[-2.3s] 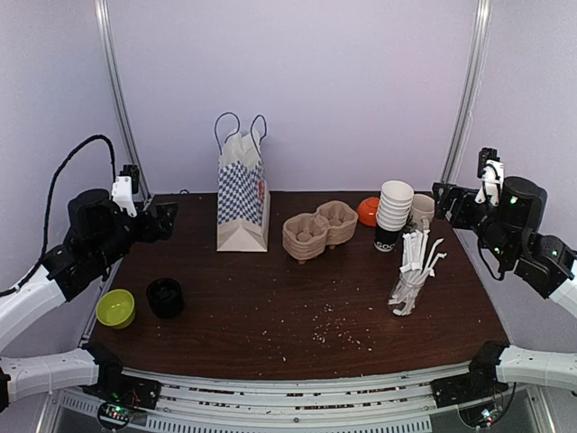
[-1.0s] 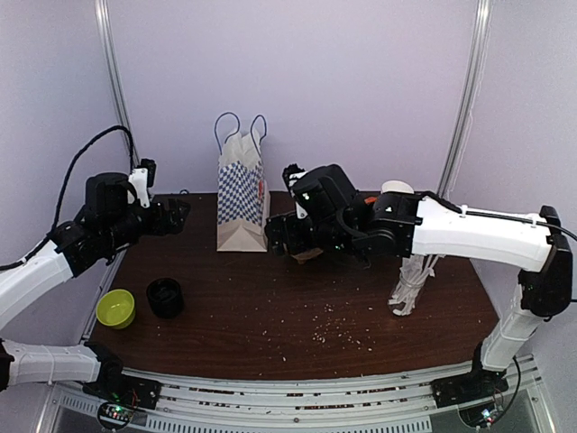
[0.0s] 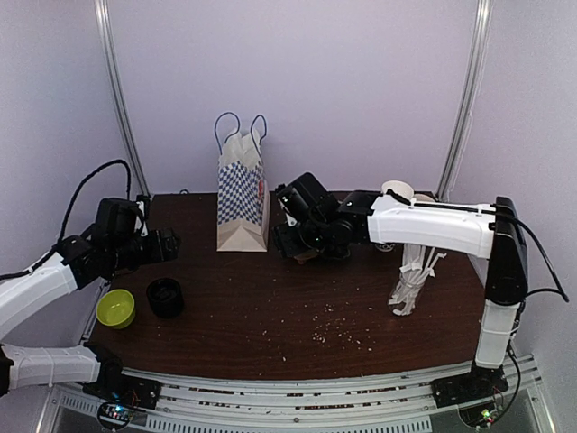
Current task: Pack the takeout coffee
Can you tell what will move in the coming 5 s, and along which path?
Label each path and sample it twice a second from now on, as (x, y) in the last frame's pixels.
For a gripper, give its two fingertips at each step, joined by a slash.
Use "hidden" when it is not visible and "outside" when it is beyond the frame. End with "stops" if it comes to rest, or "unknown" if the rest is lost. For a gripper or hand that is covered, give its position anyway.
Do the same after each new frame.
stack of paper cups: (392, 217) (392, 217) (392, 217) (392, 217) (392, 217) (394, 219) (372, 231) (352, 251) (343, 263) stops
white paper cup: (395, 202) (395, 202) (395, 202) (395, 202) (395, 202) (397, 203) (375, 216) (355, 235) (345, 246) stops
robot's left gripper: (151, 246)/(179, 240) (147, 263)/(171, 254) (161, 254)/(185, 246) (169, 252)/(192, 245) (172, 252)/(194, 245) (173, 252)/(195, 245) (187, 253)/(209, 248) (216, 259)/(238, 255) (239, 256)/(261, 252) (274, 247)/(297, 242) (279, 248)/(301, 242)
robot's right gripper: (276, 242)/(299, 234) (305, 213)/(330, 206) (372, 171)/(394, 169) (377, 182)/(392, 180) (383, 191)/(390, 190) (386, 192)/(386, 192) (367, 196)/(367, 196) (331, 232)/(331, 231) (323, 235)/(334, 230) (327, 242)/(337, 237) (334, 237)/(345, 231)

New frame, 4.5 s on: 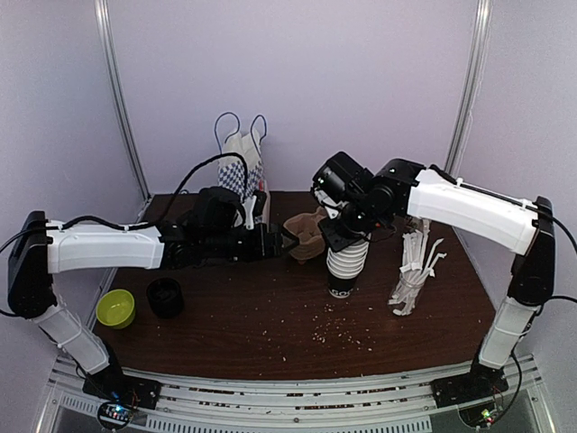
stack of paper cups: (346, 262) (346, 262) (346, 262) (349, 262) (351, 262) (350, 264) (351, 266) (355, 267) (360, 267) stops
white paper cup: (348, 245) (348, 245) (348, 245) (351, 246) (353, 246) (354, 247) (356, 249) (359, 249) (363, 249) (363, 244) (362, 226)
robot's left gripper: (275, 247)/(298, 242) (280, 247)/(302, 242) (286, 251)/(310, 246) (290, 252)/(316, 247) (296, 247)/(322, 242) (310, 247)/(335, 242) (315, 249)/(340, 243) (321, 250)/(342, 245) (325, 250)/(345, 245) stops
robot's right gripper: (327, 242)/(338, 236) (334, 238)/(345, 232) (334, 240)/(345, 234) (334, 245)/(344, 238) (340, 244)/(341, 244) (341, 244)/(341, 244) (342, 246)/(342, 246) (345, 247)/(345, 247) (348, 247)/(348, 247) (350, 232)/(350, 232) (353, 211)/(353, 210)

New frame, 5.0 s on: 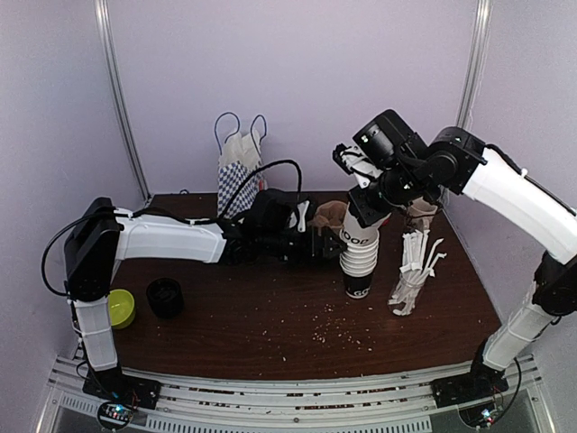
stack of paper cups: (359, 263) (369, 262) (368, 262) (367, 262) (367, 262) (367, 262) (367, 262) (367, 262) (367, 262) (370, 256) (394, 217)
white paper cup: (362, 226) (365, 219) (325, 256) (286, 294) (269, 315) stops
robot's left gripper: (325, 254)/(346, 249) (326, 260)/(349, 256) (288, 242)/(317, 238) (191, 234)/(222, 231) (177, 252)/(210, 252) (176, 256)/(209, 256) (178, 257)/(212, 257) (194, 261)/(229, 265) (198, 256)/(233, 260) stops
robot's right gripper: (353, 211)/(353, 210) (362, 204)/(362, 203) (347, 187)/(347, 187) (266, 274)/(266, 274) (250, 317)/(250, 317) (256, 327)/(263, 318) (266, 287)/(287, 267) (354, 233)/(374, 221) (353, 247)/(366, 239) (354, 248)/(355, 247) (383, 202)/(384, 202)

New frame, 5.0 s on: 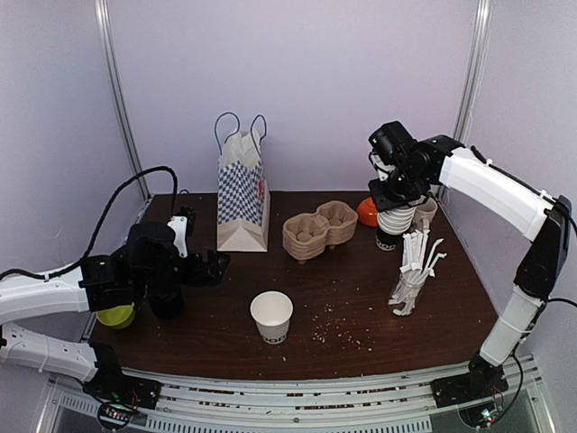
stack of black lids: (165, 298) (165, 298) (165, 298) (165, 298) (165, 298) (165, 298) (177, 300) (192, 304) (209, 310) (216, 314) (216, 314)
black cup lid: (164, 291) (164, 291) (164, 291) (164, 291) (164, 291) (164, 291) (176, 294) (191, 298) (207, 304) (215, 307) (215, 308)
robot's left gripper: (195, 254)/(228, 258) (195, 255)/(229, 259) (192, 254)/(225, 257) (190, 256)/(223, 259) (159, 263)/(193, 257) (136, 275)/(160, 264) (155, 296)/(168, 289) (179, 300)/(187, 296) (191, 307)/(210, 300) (170, 289)/(193, 279) (160, 296)/(183, 286)
robot's right gripper: (383, 203)/(384, 202) (386, 195)/(387, 195) (377, 201)/(388, 200) (372, 188)/(395, 187) (328, 211)/(354, 203) (301, 259)/(324, 251) (286, 258)/(308, 250) (276, 264)/(297, 255) (238, 289)/(257, 274) (211, 318)/(221, 303) (208, 323)/(216, 308)

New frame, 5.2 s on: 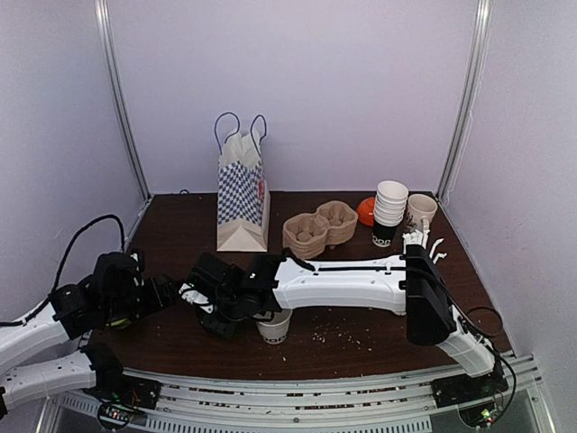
stack of black lids: (216, 314) (218, 315) (225, 310) (229, 307) stops
black cup lid: (215, 308) (217, 308) (224, 303) (227, 292) (220, 269) (263, 243) (254, 230) (239, 228) (232, 235) (226, 249) (227, 247)
robot's left gripper: (159, 298)/(182, 287) (155, 300)/(175, 287) (167, 309)/(186, 297) (184, 313)/(203, 301) (181, 300)/(200, 287) (189, 287)/(214, 280) (220, 225)/(230, 234) (225, 211)/(209, 257) (238, 219)/(217, 272) (234, 242)/(223, 265) (230, 254)/(224, 266)
robot's right gripper: (210, 325)/(217, 311) (212, 323)/(216, 316) (215, 315)/(216, 314) (216, 300)/(217, 299) (210, 281)/(211, 280) (255, 248)/(256, 247) (251, 236)/(252, 235) (250, 232)/(249, 231) (241, 238)/(240, 238) (238, 251)/(237, 250) (244, 261)/(234, 256)

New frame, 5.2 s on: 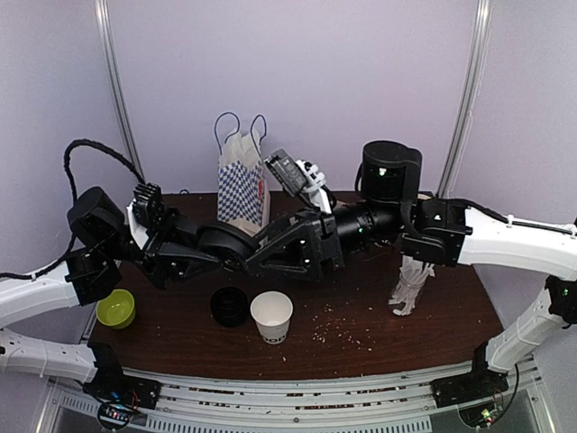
black cup lid: (228, 245) (237, 249) (244, 257) (250, 264) (256, 266) (262, 265) (260, 264) (253, 265) stops
robot's left gripper: (226, 249)/(221, 261) (229, 261)/(228, 265) (241, 275)/(240, 277) (244, 278)/(242, 280) (243, 278)/(241, 287) (239, 279)/(240, 288) (248, 276)/(242, 284) (249, 270)/(237, 278) (240, 271)/(234, 274) (233, 270)/(228, 274) (241, 268)/(238, 271)
robot's right gripper: (248, 265)/(242, 252) (280, 275)/(292, 260) (266, 262)/(276, 257) (262, 268)/(267, 266) (271, 264)/(273, 264) (269, 265)/(270, 266) (266, 260)/(265, 261) (258, 256)/(256, 257) (257, 258)/(255, 259) (256, 261)/(251, 265) (253, 263)/(259, 261)

